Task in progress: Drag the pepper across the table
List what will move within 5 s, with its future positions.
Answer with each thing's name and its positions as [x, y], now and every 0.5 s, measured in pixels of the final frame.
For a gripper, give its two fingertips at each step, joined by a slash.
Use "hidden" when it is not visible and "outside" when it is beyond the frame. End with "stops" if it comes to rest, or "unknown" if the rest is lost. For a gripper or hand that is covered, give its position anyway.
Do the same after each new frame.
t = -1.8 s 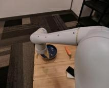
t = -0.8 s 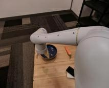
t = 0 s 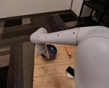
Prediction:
robot's right gripper: [38, 58]/[49, 56] [38, 58]/[49, 56] [38, 58]/[49, 56] [38, 58]/[49, 56] [38, 58]/[49, 56] [40, 56]/[51, 55] [43, 54]/[53, 53] [46, 53]/[56, 51] [52, 53]/[62, 50] [56, 52]/[65, 48] [56, 52]/[65, 48]

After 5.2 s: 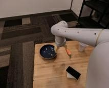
orange pepper: [68, 52] [68, 52] [68, 52] [68, 52] [68, 52] [68, 52] [68, 52] [68, 52] [66, 53] [64, 55] [60, 58]
robot's right gripper: [57, 52]/[66, 48] [60, 53]/[68, 48] [63, 53]/[71, 49] [65, 53]/[72, 49] [65, 53]/[72, 49] [66, 54]/[72, 50] [66, 56]/[72, 52] [67, 55]/[71, 53] [67, 53]/[68, 53] [65, 56]/[66, 55] [61, 58]/[62, 58]

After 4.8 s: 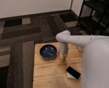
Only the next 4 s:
orange pepper: [62, 57] [57, 60] [51, 62] [44, 63] [38, 64] [32, 64] [28, 63] stops
dark blue bowl: [48, 52] [47, 52] [46, 52] stops
robot's right gripper: [63, 58]/[63, 57] [58, 60]/[59, 60] [53, 64]/[53, 63] [46, 64]/[46, 63] [41, 64]/[41, 64] [35, 63]/[35, 63] [31, 64]/[31, 62] stops

